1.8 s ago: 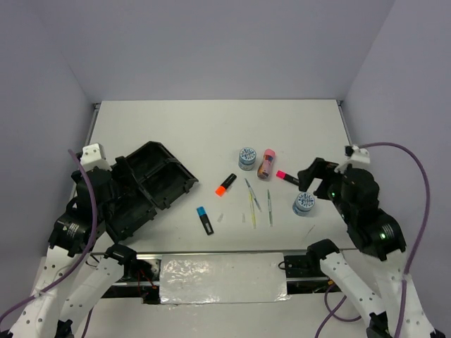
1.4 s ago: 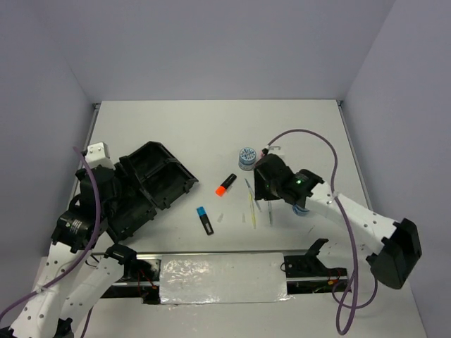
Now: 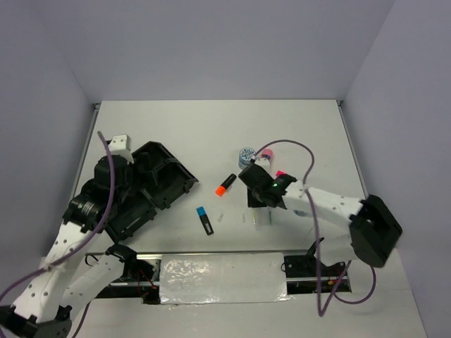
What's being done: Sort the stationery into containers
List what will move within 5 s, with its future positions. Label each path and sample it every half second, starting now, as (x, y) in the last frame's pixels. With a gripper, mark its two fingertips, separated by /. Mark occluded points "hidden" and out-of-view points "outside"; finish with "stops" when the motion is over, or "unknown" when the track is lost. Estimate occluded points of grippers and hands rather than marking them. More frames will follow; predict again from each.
yellow pen: (252, 210) (265, 206) (278, 202) (280, 201) (276, 203) (253, 209) (236, 210) (231, 212) (230, 210) (230, 209) (229, 207)
clear pen cap: (221, 218) hidden hidden hidden hidden hidden (225, 183) stops
robot's left gripper: (130, 174)/(156, 171) (208, 203)/(220, 207) (214, 211)/(225, 215) (216, 214)/(225, 217) (221, 215)/(222, 216) (227, 178)/(228, 178) (225, 176)/(226, 176) stops
robot's right gripper: (253, 202)/(253, 202) (278, 188)/(278, 188) (282, 196)/(282, 196) (282, 197)/(282, 197) (282, 197)/(282, 197) (251, 210)/(251, 210) (233, 209)/(233, 209) (230, 210)/(230, 210) (229, 209)/(229, 209) stops

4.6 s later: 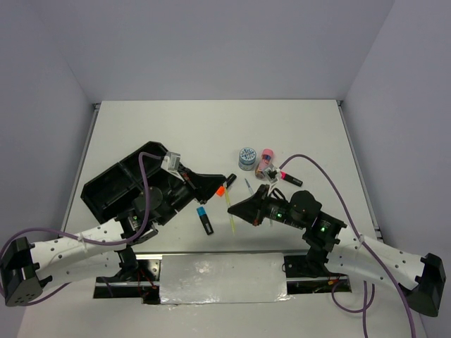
yellow pen: (230, 209) (229, 206) (227, 199) (225, 194) (223, 193) (221, 192) (223, 189) (224, 189) (224, 188) (223, 178) (223, 176)
clear pen cap: (225, 183) (225, 183) (222, 176) (220, 171) (220, 172) (217, 172) (221, 167) (221, 167) (220, 167) (216, 156) (216, 153)
robot's left gripper: (224, 176)/(225, 176) (224, 177)/(225, 177) (224, 175)/(224, 175) (219, 172)/(223, 174) (227, 177)/(227, 177) (225, 179)/(225, 179) (223, 168)/(234, 181) (216, 158)/(227, 168) (221, 164)/(225, 167) (225, 162)/(227, 163) (223, 155)/(224, 157)
robot's right gripper: (229, 208)/(229, 208) (229, 205)/(229, 205) (226, 197)/(226, 197) (224, 190)/(224, 190) (224, 190)/(224, 190) (217, 198)/(222, 189) (215, 193)/(216, 192) (216, 194)/(217, 192) (216, 194)/(217, 192) (217, 187)/(219, 185) (218, 179)/(219, 177)

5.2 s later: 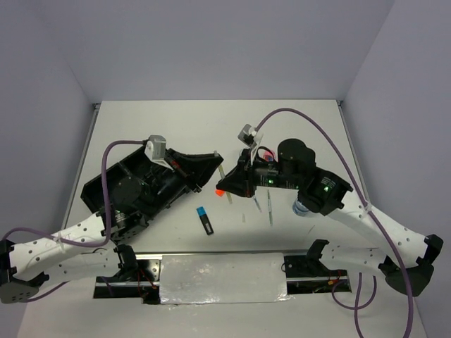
yellow pen: (224, 179) (225, 182) (223, 183) (220, 183) (199, 165) hidden hidden hidden (169, 187) (164, 190) (164, 190)
clear pen cap: (217, 156) (221, 160) (218, 161) (215, 161) (196, 147) hidden hidden hidden (180, 184) (175, 187) (175, 187)
robot's left gripper: (223, 158)/(224, 159) (215, 156)/(228, 165) (216, 157)/(227, 164) (224, 169)/(229, 171) (207, 157)/(209, 158) (175, 147)/(177, 148) (169, 158)/(171, 159) (158, 161)/(174, 165) (143, 152)/(169, 152) (145, 165)/(171, 168) (151, 170)/(175, 174)
robot's right gripper: (217, 184)/(218, 183) (217, 187)/(218, 185) (215, 189)/(216, 187) (213, 189)/(214, 187) (211, 192)/(227, 175) (238, 198)/(256, 183) (245, 200)/(263, 186) (248, 200)/(266, 186) (249, 194)/(273, 188) (270, 199)/(280, 199) (268, 204)/(273, 204)

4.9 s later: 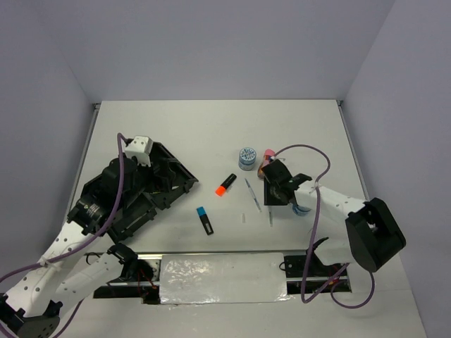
green pen: (270, 208) (271, 208) (286, 200) (298, 195) (298, 195) (297, 196) (260, 209) (231, 221) (226, 215) (226, 212) (227, 209)
clear pen cap: (244, 218) (244, 218) (244, 218) hidden hidden hidden (223, 186) stops
robot's left gripper: (149, 169)/(174, 173) (162, 175)/(184, 177) (220, 197)/(243, 198) (237, 211)/(249, 212) (239, 214)/(244, 214) (241, 215)/(242, 215) (226, 170)/(227, 170) (221, 175)/(221, 176) stops
robot's right gripper: (267, 202)/(275, 202) (270, 203)/(270, 203) (286, 187)/(286, 187) (300, 191)/(300, 191) (299, 191)/(299, 191) (298, 191)/(298, 191) (257, 205)/(257, 205) (228, 219)/(228, 219) (225, 211)/(225, 211) (226, 208)/(226, 208) (226, 205)/(226, 205)

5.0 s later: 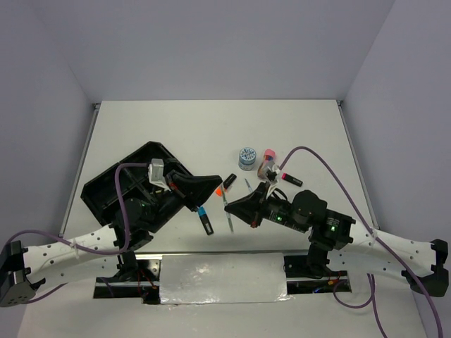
green pen: (227, 209) (231, 202) (228, 199) (226, 196) (228, 200) (227, 201) (226, 202) (226, 199) (224, 196) (220, 195) (205, 181)
clear pen cap: (221, 186) (225, 181) (224, 182) (221, 174) (225, 178) (224, 179) (222, 182) (219, 180) (215, 177) (211, 175) hidden
robot's left gripper: (220, 177)/(221, 178) (224, 174)/(224, 174) (223, 172)/(228, 176) (228, 178)/(229, 179) (233, 184)/(234, 186) (223, 172)/(231, 189) (220, 167)/(226, 176) (227, 175)/(228, 177) (216, 163)/(217, 164) (216, 175)/(222, 180) (216, 171)/(217, 172)
robot's right gripper: (226, 205)/(226, 205) (230, 197)/(230, 197) (227, 195)/(227, 195) (226, 192)/(226, 192) (220, 196)/(220, 194) (217, 198)/(218, 196) (215, 201)/(216, 199) (216, 200)/(217, 198) (211, 184)/(212, 181) (211, 191)/(212, 189) (202, 202)/(213, 186)

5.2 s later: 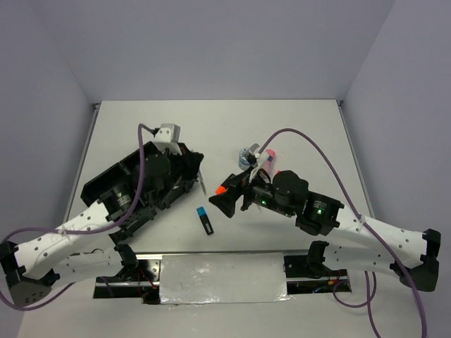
green pen: (200, 176) hidden (165, 185) (165, 187) (165, 187) (165, 187) hidden hidden hidden hidden hidden
blue pen: (253, 195) (253, 195) (253, 195) (253, 195) (253, 195) (253, 195) (258, 191) (275, 186) (278, 189) stops
robot's left gripper: (200, 154)/(201, 154) (173, 151)/(174, 152) (166, 160)/(177, 165) (159, 155)/(184, 159) (163, 165)/(186, 169) (165, 174)/(187, 179) (188, 184)/(209, 191) (229, 187)/(243, 193) (225, 184)/(238, 190) stops
robot's right gripper: (210, 197)/(227, 181) (242, 199)/(262, 186) (251, 201)/(270, 187) (249, 195)/(272, 189) (252, 195)/(263, 192) (250, 195)/(256, 193) (257, 190)/(257, 190) (277, 185)/(277, 185) (279, 188)/(279, 188) stops

